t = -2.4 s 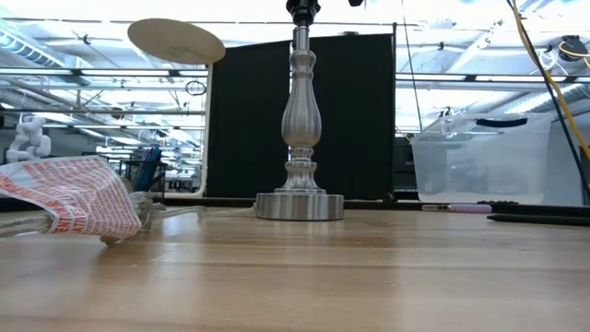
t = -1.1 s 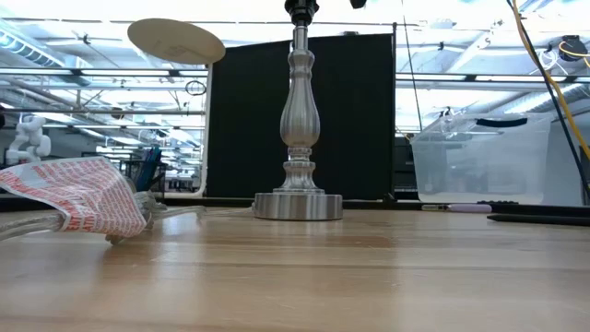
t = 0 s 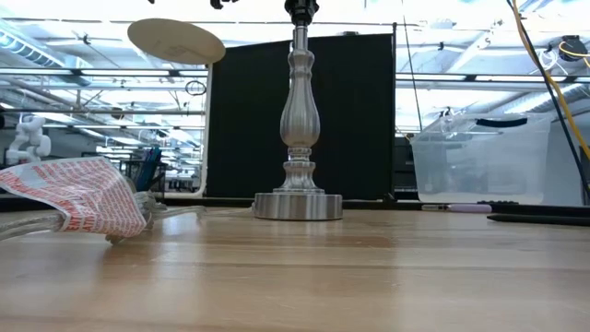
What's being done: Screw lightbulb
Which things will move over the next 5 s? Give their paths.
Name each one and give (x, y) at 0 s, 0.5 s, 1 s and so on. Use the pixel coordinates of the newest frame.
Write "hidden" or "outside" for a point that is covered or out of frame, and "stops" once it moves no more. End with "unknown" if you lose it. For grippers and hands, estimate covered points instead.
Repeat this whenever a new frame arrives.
silver table lamp: (299, 111) (299, 111) (295, 111) (289, 111) stops
clear power cord with warning tag: (91, 202) (91, 202) (101, 203) (117, 204) (119, 205) stops

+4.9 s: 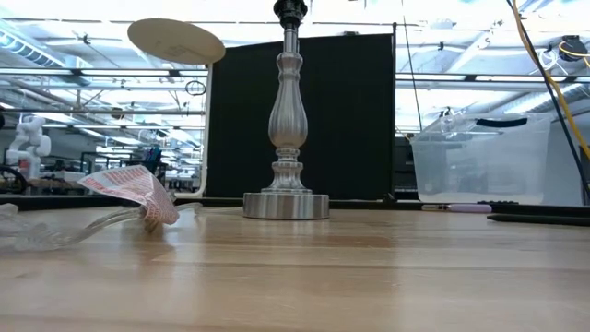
clear power cord with warning tag: (124, 205) (124, 205) (124, 205) (124, 205) (127, 205) (129, 204) (139, 202) (149, 200) (151, 199) (151, 199) (159, 199)

